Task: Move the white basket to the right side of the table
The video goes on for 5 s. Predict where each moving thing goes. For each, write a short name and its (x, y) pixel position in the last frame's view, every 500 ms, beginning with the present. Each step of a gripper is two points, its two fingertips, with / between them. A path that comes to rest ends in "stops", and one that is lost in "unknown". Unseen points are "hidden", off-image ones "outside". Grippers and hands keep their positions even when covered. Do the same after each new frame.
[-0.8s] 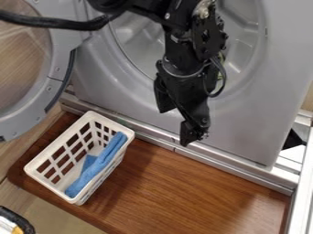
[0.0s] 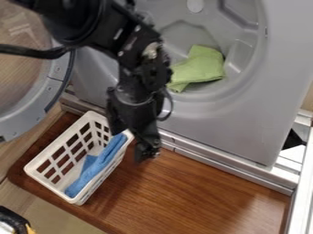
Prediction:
white plastic basket: (80, 157) (80, 157) (80, 157) (79, 157) (82, 156) (98, 152) (140, 157) (171, 177) (202, 197) (204, 199) (207, 201)
blue cloth: (96, 165) (96, 165) (96, 165) (96, 167) (99, 167) (116, 164) (156, 169) (183, 190) (210, 211) (208, 214) (205, 216)
black robot gripper: (115, 133)/(138, 162) (87, 155)/(114, 180) (74, 169)/(102, 189) (80, 175)/(98, 190) (87, 175)/(99, 187) (104, 168)/(115, 179) (143, 173)/(155, 186) (168, 197)/(181, 210) (193, 221)/(206, 232) (192, 206)/(216, 227) (192, 191)/(226, 220)

